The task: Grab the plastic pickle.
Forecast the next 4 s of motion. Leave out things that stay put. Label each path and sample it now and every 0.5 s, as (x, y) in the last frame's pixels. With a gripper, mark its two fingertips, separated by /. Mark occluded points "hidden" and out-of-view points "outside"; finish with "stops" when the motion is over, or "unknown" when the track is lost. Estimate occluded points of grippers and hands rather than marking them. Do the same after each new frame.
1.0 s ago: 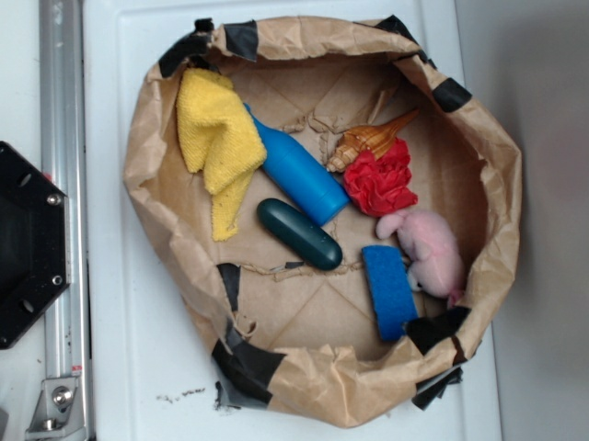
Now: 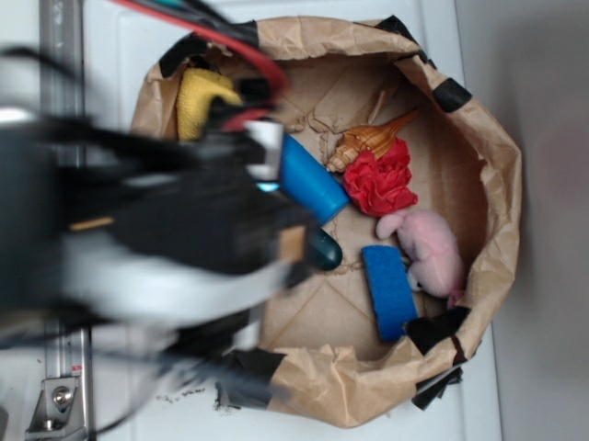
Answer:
dark green plastic pickle: (299, 233) hidden hidden hidden hidden (239, 242) (239, 242) hidden hidden
blue plastic bottle: (295, 171) (280, 165) (266, 159) (251, 154) (250, 153) (253, 153) (258, 153) (269, 150) (268, 150)
yellow cloth: (219, 143) (215, 139) (210, 134) (206, 130) (201, 125) (196, 120) (198, 120) (208, 123) (207, 121)
red crumpled paper: (380, 181) (391, 181) (403, 181) (414, 181) stops
pink plush toy: (429, 253) (434, 252) (440, 252) (445, 252) stops
robot's right gripper: (245, 125)/(247, 247) (354, 149)/(336, 235) (350, 215)/(303, 277) (321, 230)/(272, 292) (287, 191)/(280, 275) (239, 177)/(272, 255) (229, 190)/(265, 263) (264, 213)/(283, 287) (271, 225)/(289, 288)

